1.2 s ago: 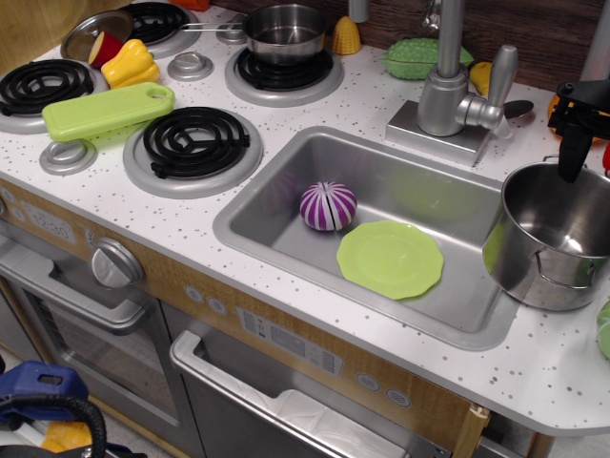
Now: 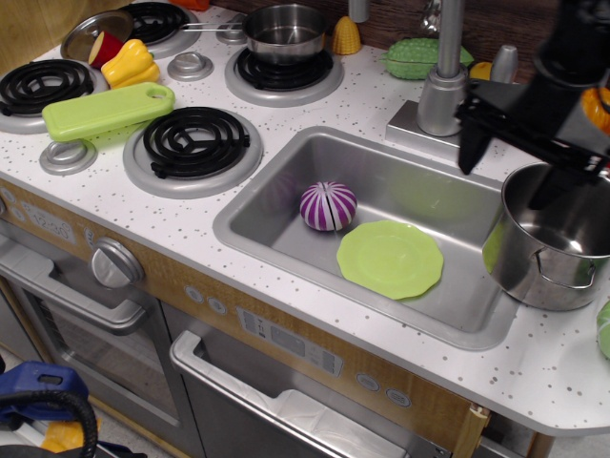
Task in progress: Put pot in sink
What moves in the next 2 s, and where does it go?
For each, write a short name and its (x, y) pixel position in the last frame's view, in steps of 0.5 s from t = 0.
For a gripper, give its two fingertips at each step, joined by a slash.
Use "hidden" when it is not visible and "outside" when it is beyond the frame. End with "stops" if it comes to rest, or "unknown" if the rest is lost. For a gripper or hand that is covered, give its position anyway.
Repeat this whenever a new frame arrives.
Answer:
two-handled steel pot: (552, 235) (547, 235) (542, 236) (498, 220) (433, 212)
black robot gripper: (465, 173)/(536, 208) (468, 190)/(516, 212) (471, 208)/(497, 217) (434, 193)/(450, 198) (378, 182)/(390, 189)

